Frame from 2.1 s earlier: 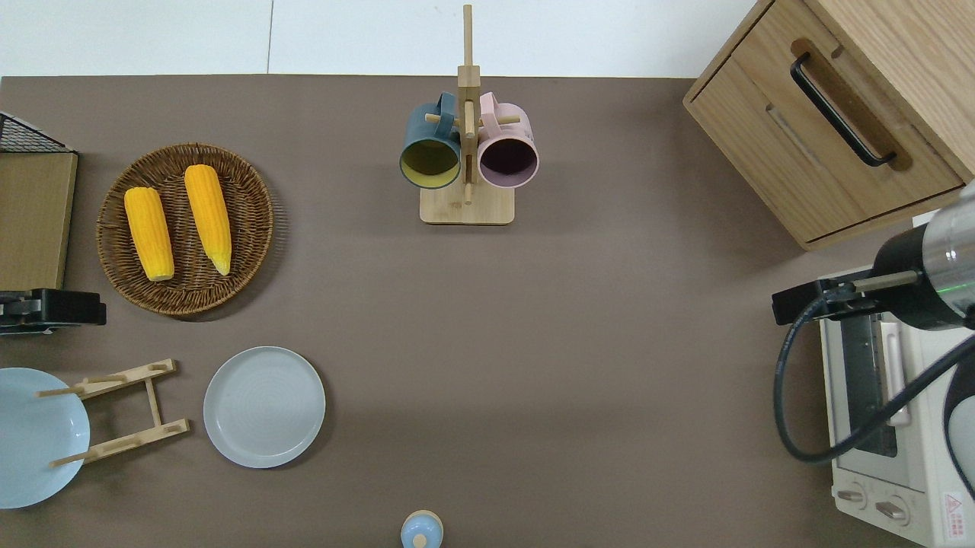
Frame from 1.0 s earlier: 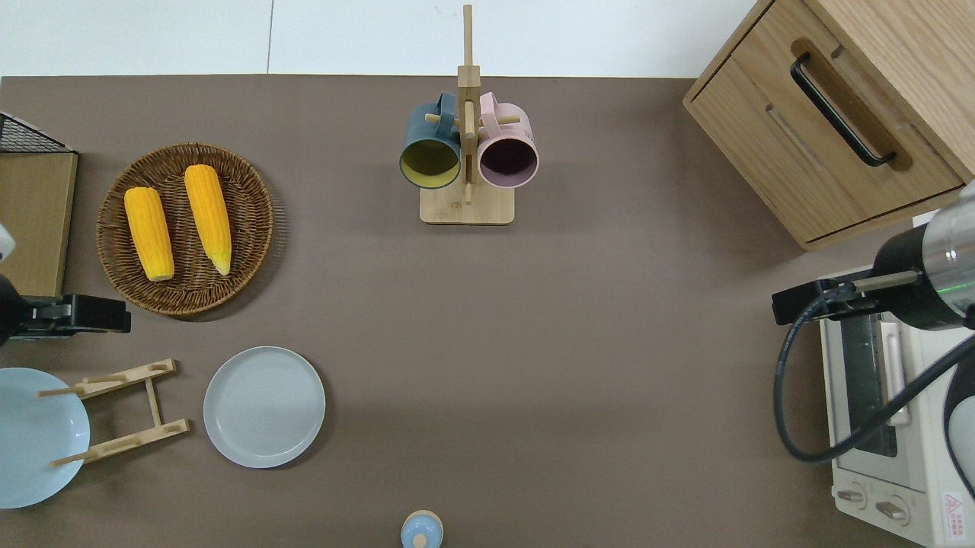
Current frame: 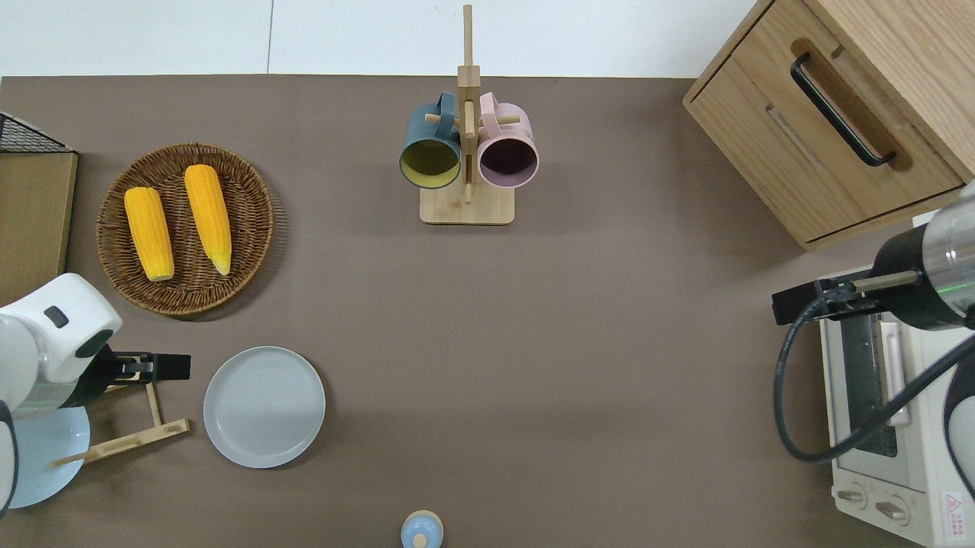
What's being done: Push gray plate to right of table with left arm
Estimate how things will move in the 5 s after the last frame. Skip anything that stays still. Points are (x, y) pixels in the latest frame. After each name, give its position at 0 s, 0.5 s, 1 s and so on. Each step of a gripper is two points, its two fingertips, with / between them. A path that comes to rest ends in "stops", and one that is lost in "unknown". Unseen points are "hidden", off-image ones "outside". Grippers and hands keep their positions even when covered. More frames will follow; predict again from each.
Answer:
gray plate: (265, 406) (265, 406) (265, 406) (265, 406) (266, 406) (267, 406) (278, 404) (302, 399) (327, 394) (365, 391) (417, 390)
robot's left gripper: (186, 370)/(115, 373) (207, 388)/(144, 387) (224, 408)/(166, 408) (233, 407)/(177, 407) (239, 404)/(185, 404) (232, 404)/(201, 404) (219, 402)/(214, 402) (221, 401)/(219, 401) (261, 399)/(259, 400) (316, 402)/(314, 403) (363, 404)/(360, 405)

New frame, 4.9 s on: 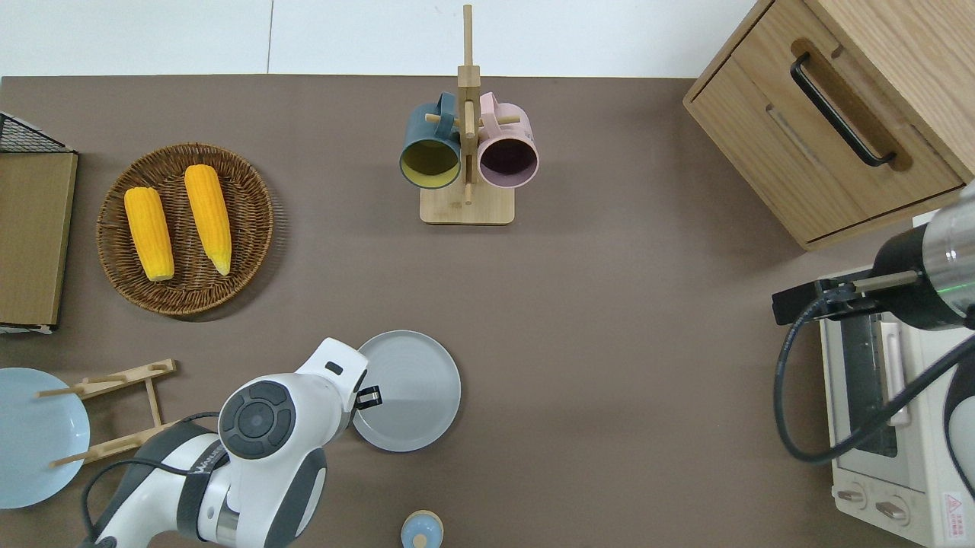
gray plate: (404, 391) (452, 388) (494, 391) (536, 389) (574, 384) stops
robot's left gripper: (352, 404)/(349, 405) (401, 406)/(399, 407) (446, 415)/(443, 416) (491, 420)/(489, 422) (531, 413)/(529, 415) (536, 412)/(534, 413) (539, 409)/(526, 417) (553, 397)/(507, 426) (535, 387)/(486, 413) (477, 367)/(421, 389) (386, 344)/(322, 358)

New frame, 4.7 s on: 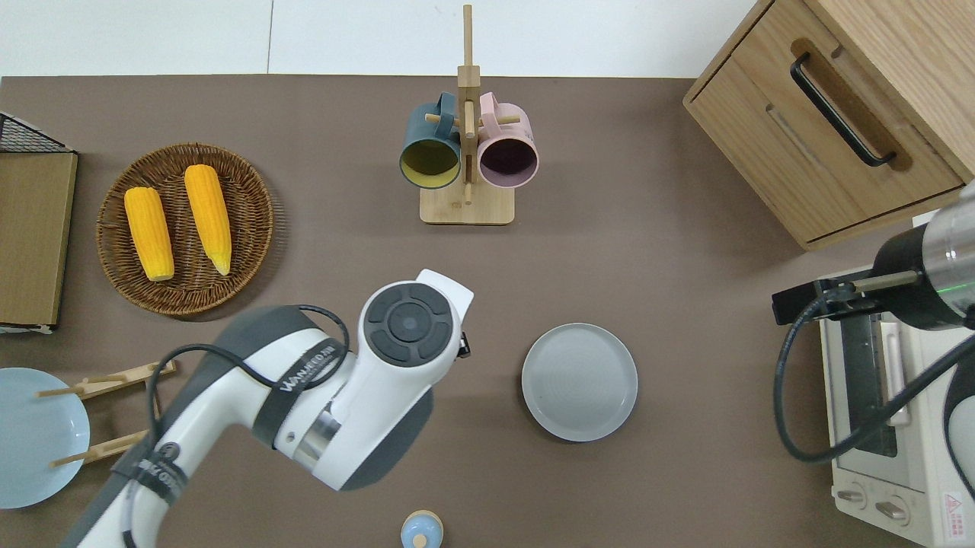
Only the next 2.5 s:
robot's left gripper: (445, 359)/(386, 379) (357, 340)/(290, 352) (265, 332)/(193, 337) (174, 330)/(101, 329) (120, 316)/(42, 317) (100, 315)/(19, 316)

